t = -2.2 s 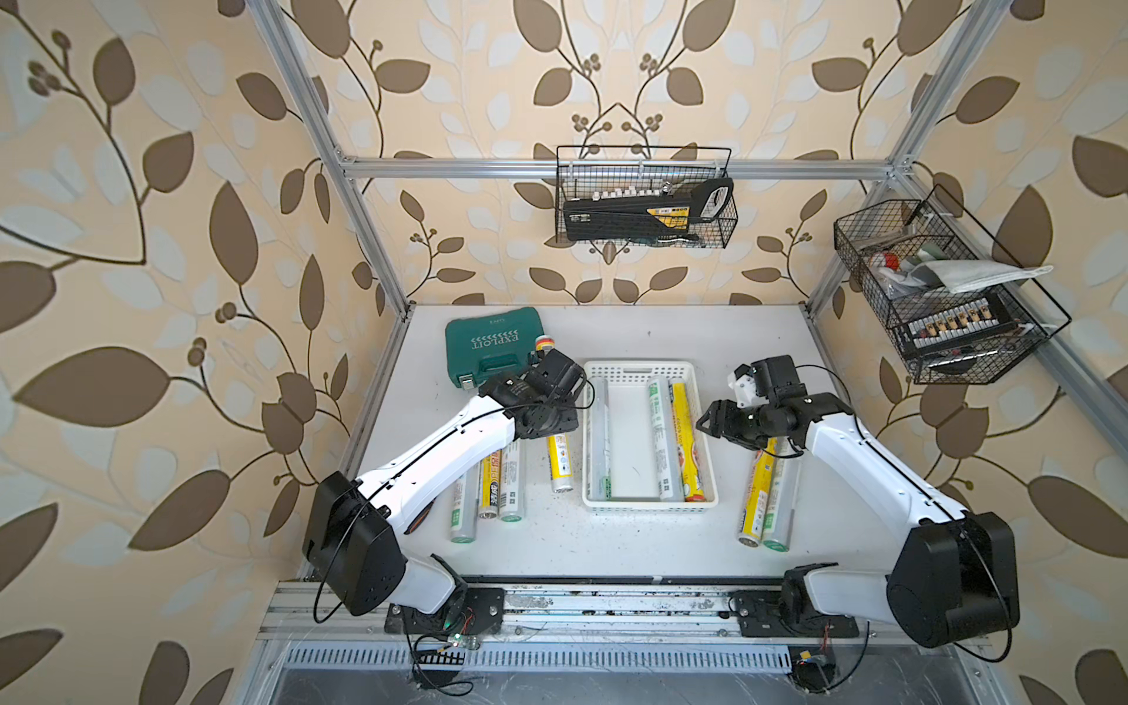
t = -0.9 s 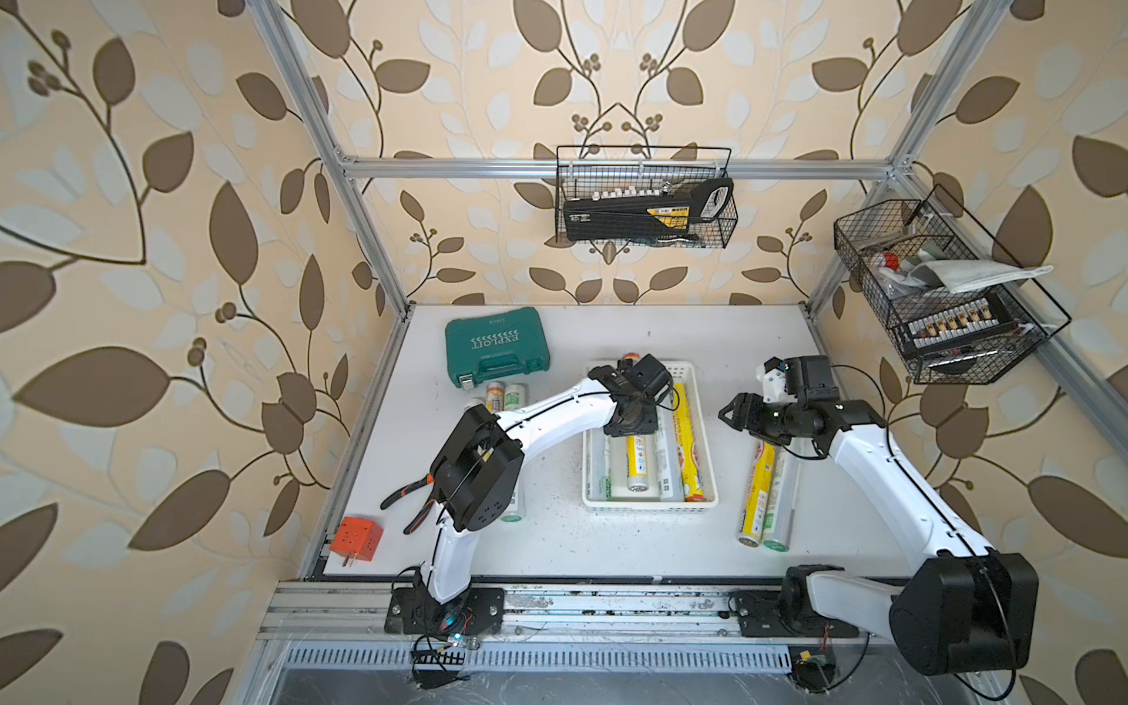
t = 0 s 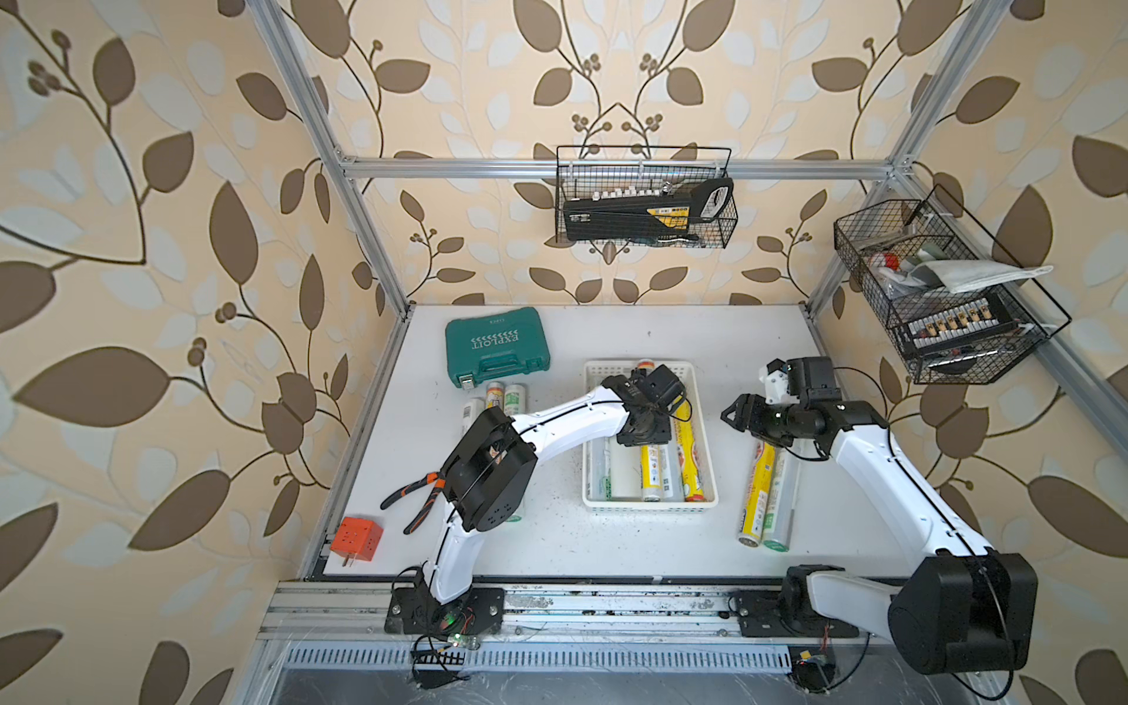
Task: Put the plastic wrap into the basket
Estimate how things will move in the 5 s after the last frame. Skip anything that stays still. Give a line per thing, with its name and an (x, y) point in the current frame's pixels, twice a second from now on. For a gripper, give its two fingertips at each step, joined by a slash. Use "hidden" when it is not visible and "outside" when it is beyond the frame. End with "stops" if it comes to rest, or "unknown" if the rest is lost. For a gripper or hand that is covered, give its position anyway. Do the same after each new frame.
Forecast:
robot's left gripper: (642, 437)/(661, 435) (638, 443)/(656, 441) (641, 444)/(659, 442) (636, 446)/(656, 444) (633, 445)/(657, 441) (628, 441)/(656, 438) (594, 417)/(641, 414) (555, 419)/(605, 414) (545, 419)/(595, 413) (541, 419)/(591, 412) (533, 422)/(583, 414)
robot's right gripper: (722, 416)/(746, 426) (722, 416)/(746, 427) (722, 417)/(746, 428) (722, 417)/(746, 428) (723, 419)/(747, 430) (731, 432)/(760, 446) (742, 445)/(773, 461) (742, 464)/(773, 480) (741, 465)/(769, 480) (735, 468)/(761, 481) (733, 474)/(750, 482)

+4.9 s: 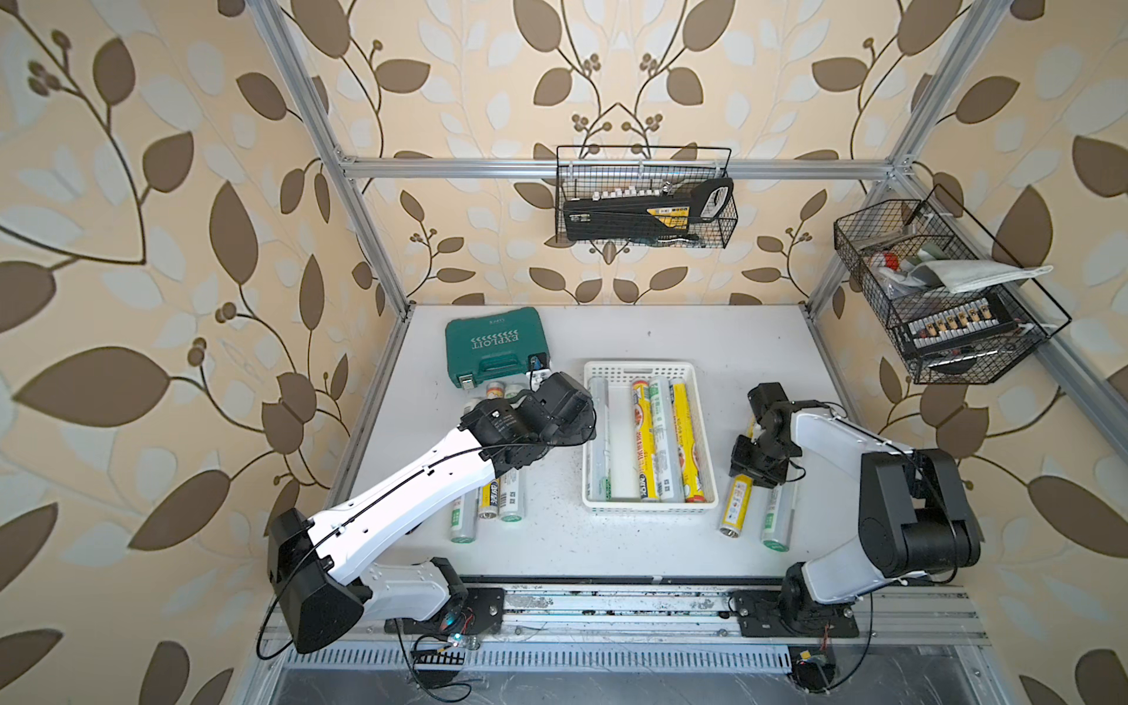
yellow plastic wrap roll: (744, 472) (745, 450) (720, 425) (657, 428) (629, 437) stops
robot's left gripper: (535, 422)/(585, 414) (525, 423)/(575, 414) (510, 427)/(561, 416) (496, 430)/(547, 418) (497, 433)/(548, 421) (501, 434)/(552, 423) (503, 433)/(553, 422) (502, 432)/(552, 421) (496, 431)/(546, 417) (481, 447)/(529, 433) (480, 471)/(526, 456)
robot's right gripper: (732, 474)/(751, 483) (742, 457)/(760, 464) (706, 428)/(723, 433) (646, 433)/(663, 437) (618, 443)/(635, 446) (615, 433)/(632, 435) (616, 443)/(632, 445) (613, 446)/(634, 448) (621, 423)/(645, 426) (646, 414)/(675, 414) (670, 412)/(700, 413)

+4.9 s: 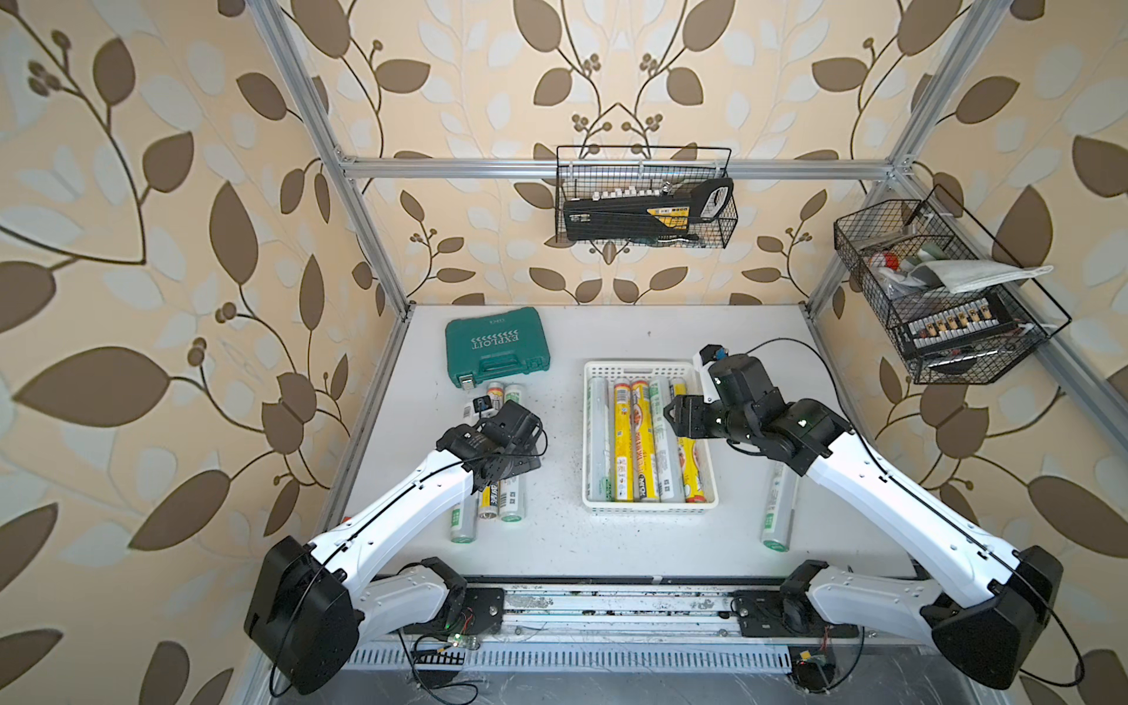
green and white plastic wrap roll: (513, 451) (513, 451) (513, 451) (516, 450) (519, 450) (525, 449) (527, 449) (545, 419) (592, 416) (617, 428) (617, 432)
robot's left gripper: (478, 468)/(525, 453) (486, 473)/(530, 459) (496, 467)/(530, 458) (504, 462)/(535, 454) (510, 460)/(539, 453) (516, 460)/(540, 455) (518, 461)/(540, 456) (537, 425)/(561, 421) (588, 413)/(613, 411) (607, 426)/(631, 426) (609, 431)/(632, 430)
robot's right gripper: (665, 412)/(695, 412) (683, 414)/(712, 415) (690, 414)/(719, 416) (693, 415)/(721, 418) (693, 415)/(721, 418) (693, 416)/(720, 419) (693, 416)/(720, 419) (693, 416)/(721, 419) (694, 417)/(722, 421) (699, 419)/(727, 424) (704, 420)/(732, 426)

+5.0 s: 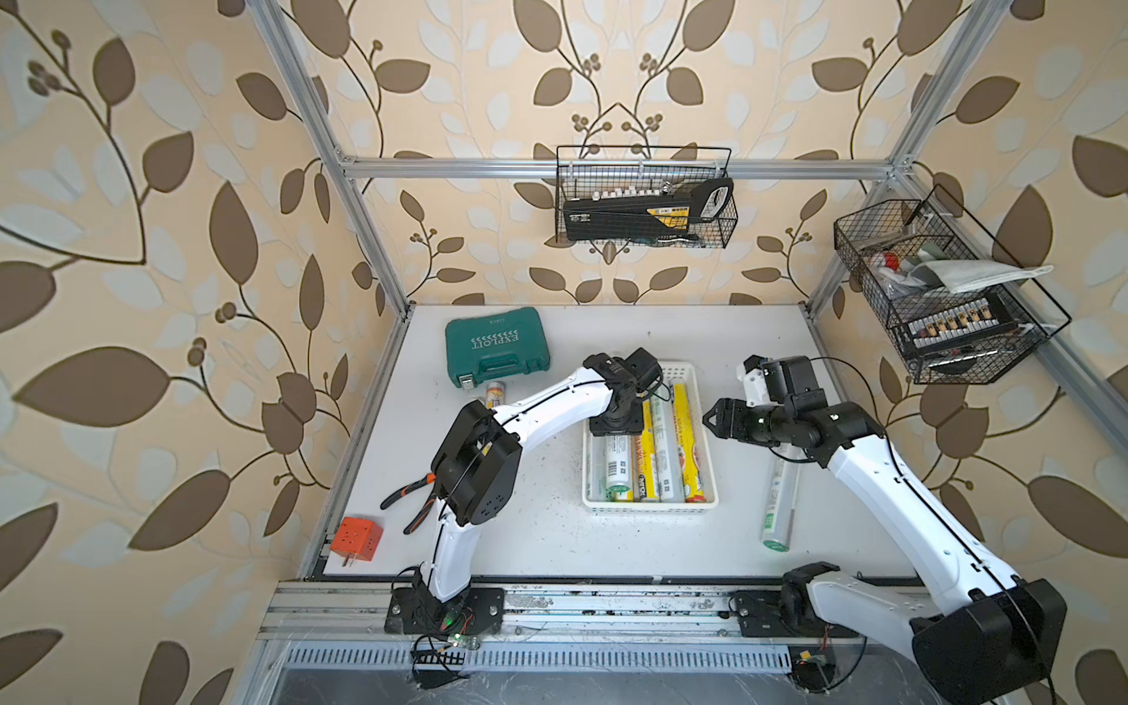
green plastic wrap roll with red logo: (782, 479) (782, 479) (782, 479) (782, 479) (782, 479) (782, 479) (782, 479) (782, 479) (769, 474) (759, 470) (755, 470)
robot's left gripper: (609, 431)/(632, 430) (608, 434)/(631, 434) (606, 439)/(629, 439) (600, 435)/(629, 435) (578, 428)/(625, 429) (534, 428)/(584, 423) (531, 432)/(581, 426) stops
robot's right gripper: (704, 420)/(732, 426) (706, 419)/(734, 426) (706, 420)/(734, 427) (707, 421)/(734, 429) (714, 423)/(746, 432) (750, 428)/(796, 446) (769, 456)/(815, 482) (767, 454)/(806, 479) (751, 459)/(782, 475) (742, 465)/(769, 476) (741, 468)/(762, 476)

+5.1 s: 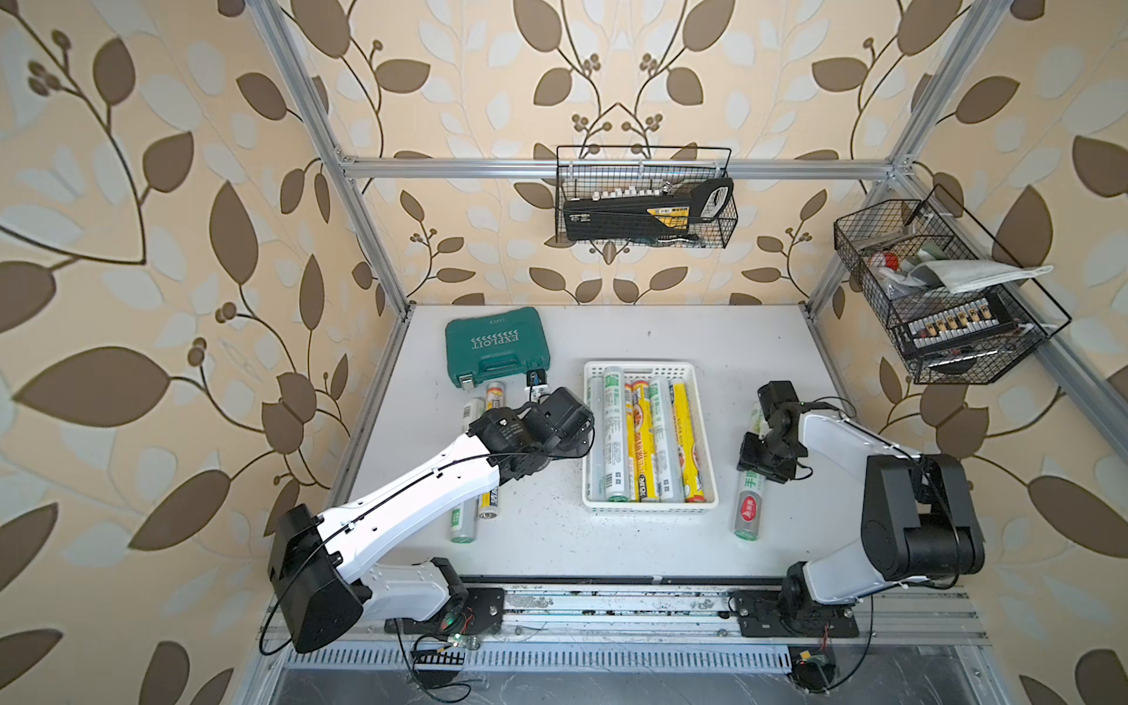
green plastic wrap roll with red logo: (754, 471) (754, 441) (703, 427) (665, 425) (649, 429) (644, 433) stops
robot's left gripper: (527, 437)/(577, 431) (527, 437)/(576, 431) (523, 436)/(573, 429) (516, 436)/(566, 429) (513, 437)/(563, 429) (512, 437)/(563, 430) (512, 437)/(563, 430) (512, 437)/(563, 430) (512, 437)/(563, 430) (500, 433)/(551, 425) (467, 450)/(515, 436)
robot's right gripper: (741, 468)/(762, 476) (737, 439)/(759, 446) (685, 424)/(707, 429) (646, 423)/(667, 428) (634, 426)/(654, 430) (630, 428)/(650, 432) (629, 431)/(650, 434) (627, 431)/(651, 434) (628, 423)/(653, 428) (647, 400)/(678, 403) (658, 417)/(690, 414)

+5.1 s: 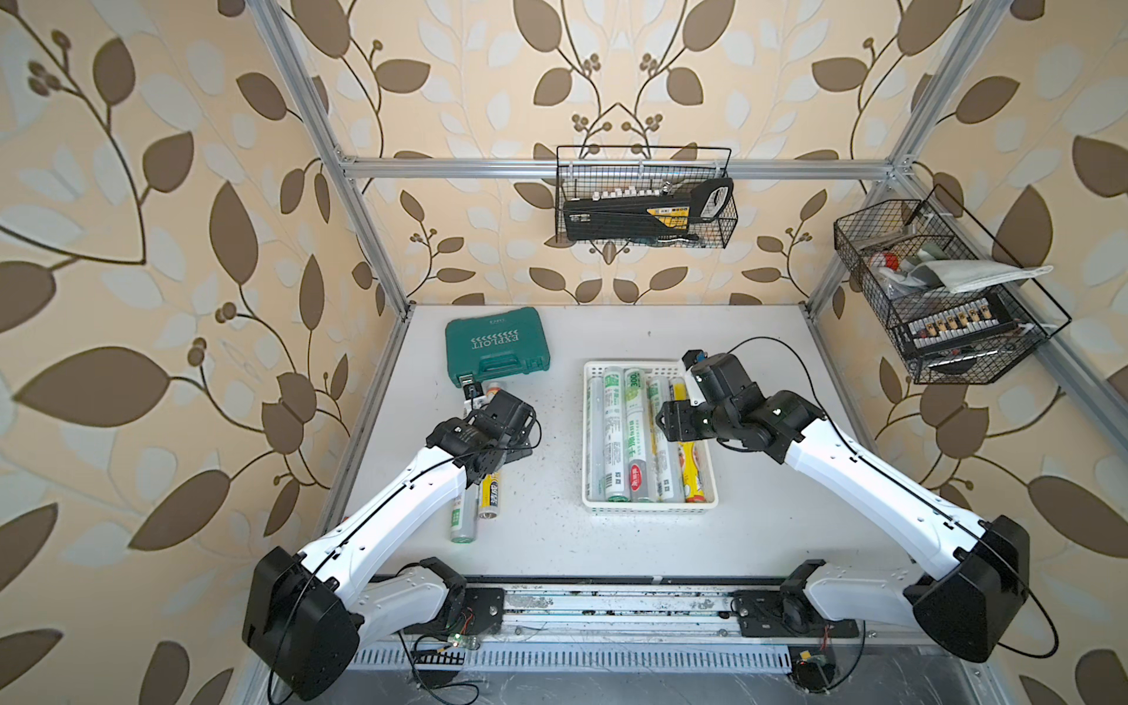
yellow plastic wrap roll: (492, 449) (492, 449) (495, 449) (501, 448) (504, 447) (512, 444) (527, 435) (587, 421) (649, 411) (672, 421) (677, 428)
robot's left gripper: (466, 453)/(514, 438) (474, 456)/(517, 440) (485, 465)/(526, 451) (490, 457)/(531, 444) (491, 452)/(530, 441) (504, 447)/(524, 441) (517, 440)/(534, 435) (577, 397)/(596, 393) (646, 406)/(666, 405) (664, 411)/(683, 410) (676, 427)/(694, 425)
robot's right gripper: (657, 420)/(689, 417) (658, 427)/(689, 422) (659, 426)/(689, 421) (660, 426)/(690, 421) (663, 427)/(693, 422) (664, 426)/(693, 422) (664, 426)/(693, 422) (680, 419)/(709, 418) (724, 415)/(753, 425) stops

